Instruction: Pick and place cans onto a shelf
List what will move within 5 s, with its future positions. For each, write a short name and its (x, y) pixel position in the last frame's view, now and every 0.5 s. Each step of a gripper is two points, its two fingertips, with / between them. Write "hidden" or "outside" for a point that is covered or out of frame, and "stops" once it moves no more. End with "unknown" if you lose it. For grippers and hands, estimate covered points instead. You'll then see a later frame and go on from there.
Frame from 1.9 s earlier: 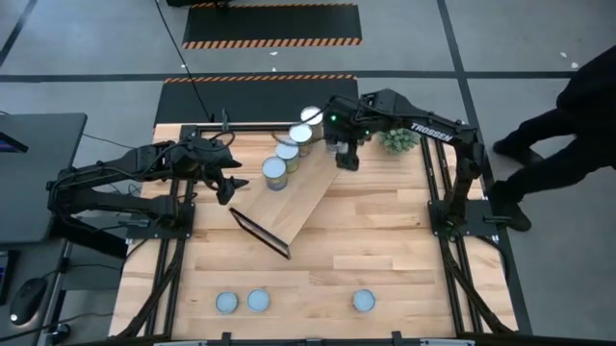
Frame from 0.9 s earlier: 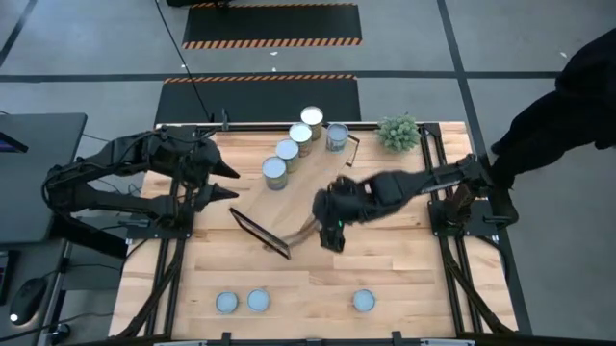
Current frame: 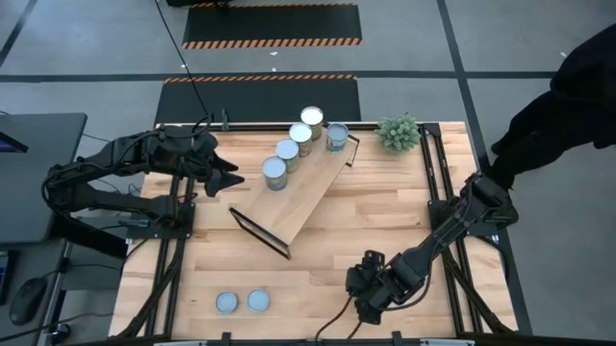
small can with orange label: (363, 300) (363, 300) (363, 299) (362, 285) (359, 263) (353, 233) (340, 194) (330, 175) (327, 171) (324, 167) (323, 164)
robot's right gripper: (355, 304)/(359, 275) (358, 310)/(360, 280) (360, 311)/(360, 282) (364, 308)/(362, 284) (360, 287)/(359, 267) (352, 247)/(350, 227) (340, 203)/(339, 184) (326, 184)/(327, 166) (320, 175)/(323, 157) (321, 178)/(323, 153) (319, 175)/(324, 150)

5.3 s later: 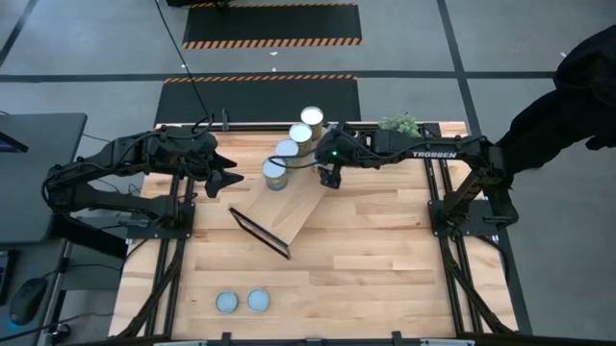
small can with silver lid: (258, 300) (258, 300) (258, 300) (258, 300) (258, 300) (258, 300) (258, 300) (258, 300) (259, 300) (266, 302) (271, 303)
robot's left gripper: (237, 165)/(244, 177) (237, 165)/(244, 177) (238, 167)/(244, 179) (242, 185)/(239, 202) (239, 226)/(233, 246) (243, 273)/(237, 294) (242, 291)/(238, 314) (246, 289)/(244, 312) (254, 289)/(252, 311) (265, 294)/(262, 317) (272, 295)/(269, 315)
robot's right gripper: (319, 167)/(326, 143) (317, 163)/(325, 139) (318, 158)/(328, 135) (304, 169)/(312, 143) (307, 212)/(315, 184) (316, 232)/(324, 204) (324, 246)/(333, 218) (326, 251)/(335, 223) stops

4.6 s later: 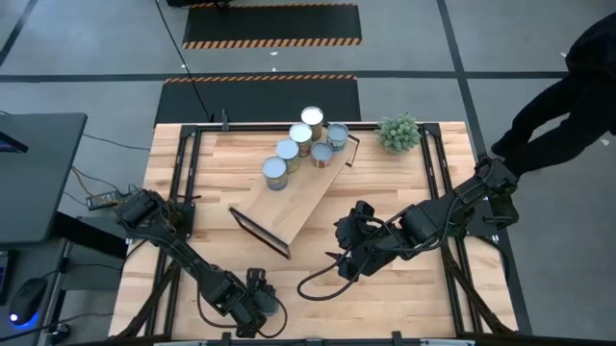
small can with silver lid: (268, 303) (272, 303) (290, 292) (298, 288) (304, 284) (304, 284) (304, 284) (305, 284) (311, 278) (321, 246) (322, 210)
robot's left gripper: (267, 295)/(264, 317) (272, 294)/(269, 314) (289, 283)/(289, 302) (298, 274)/(299, 292) (299, 276)/(299, 293) (299, 276)/(299, 293) (299, 276)/(300, 294) (301, 278)/(302, 295) (298, 284)/(297, 301) (287, 288)/(284, 306) (273, 264)/(271, 280)
robot's right gripper: (327, 254)/(335, 226) (327, 253)/(335, 226) (336, 252)/(344, 225) (345, 260)/(353, 234) (338, 282)/(340, 256) (324, 292)/(323, 267) (313, 296)/(314, 271) (308, 292)/(308, 270) (312, 291)/(310, 271) (319, 256)/(319, 236) (322, 219)/(324, 200)

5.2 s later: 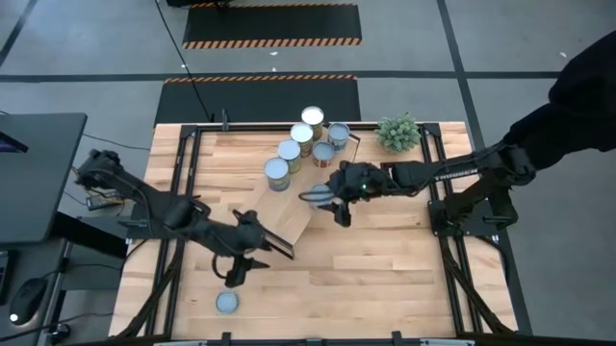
small can with silver lid: (321, 197) (320, 187) (319, 185) (319, 185) (319, 185) (317, 182) (315, 179) (312, 177) stops
robot's left gripper: (271, 251)/(269, 267) (270, 240)/(268, 255) (270, 240)/(268, 255) (270, 240)/(268, 255) (271, 234)/(270, 249) stops
robot's right gripper: (318, 206)/(321, 188) (316, 195)/(320, 176) (313, 193)/(318, 170) (314, 193)/(317, 168) (329, 198)/(337, 177) (328, 179)/(339, 159) (328, 187)/(338, 167) (322, 180)/(333, 161) (311, 195)/(320, 173) (301, 212)/(306, 190) (313, 196)/(321, 177)

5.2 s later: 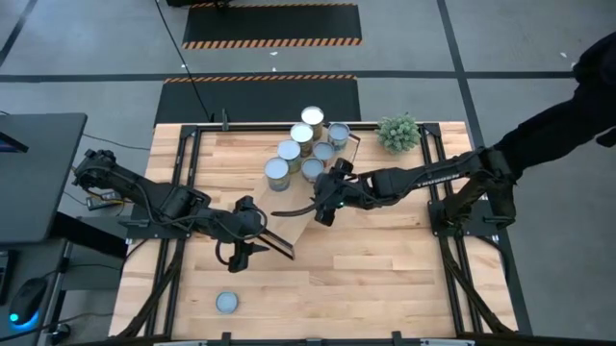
small can with teal label: (226, 303) (226, 303) (226, 303) (226, 303) (226, 303) (226, 303) (229, 301) (239, 293) (248, 280) (271, 281) (289, 286)
robot's left gripper: (269, 234)/(269, 249) (268, 237)/(267, 252) (255, 265)/(250, 279) (222, 283)/(218, 303) (219, 288)/(212, 316) (218, 284)/(210, 311) (231, 290)/(222, 316) (237, 292)/(235, 313) (241, 286)/(243, 303) (275, 275)/(279, 292) (293, 278)/(297, 294)
robot's right gripper: (311, 197)/(319, 179) (303, 200)/(310, 183) (306, 198)/(313, 181) (300, 210)/(307, 189) (303, 228)/(310, 207) (304, 235)/(312, 214) (304, 236)/(312, 214) (318, 232)/(326, 211) (335, 224)/(345, 203) stops

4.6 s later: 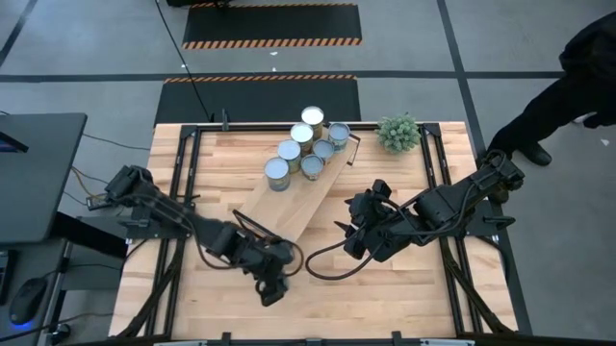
small can with teal label: (276, 282) (292, 287) (310, 251) (302, 229) (295, 212) stops
robot's left gripper: (281, 273)/(285, 290) (296, 277)/(299, 293) (312, 241)/(318, 256) (295, 202)/(306, 215) (292, 198)/(303, 212) (292, 197)/(305, 215) (298, 193)/(311, 212) (287, 192)/(293, 218) (266, 180)/(270, 203) stops
robot's right gripper: (336, 222)/(346, 202) (335, 222)/(346, 202) (335, 222)/(346, 202) (335, 220)/(345, 199) (334, 218)/(344, 198) (332, 219)/(342, 198) (331, 219)/(341, 198) (328, 222)/(338, 202) (303, 227)/(309, 205) (298, 223)/(303, 202) (295, 222)/(299, 202)

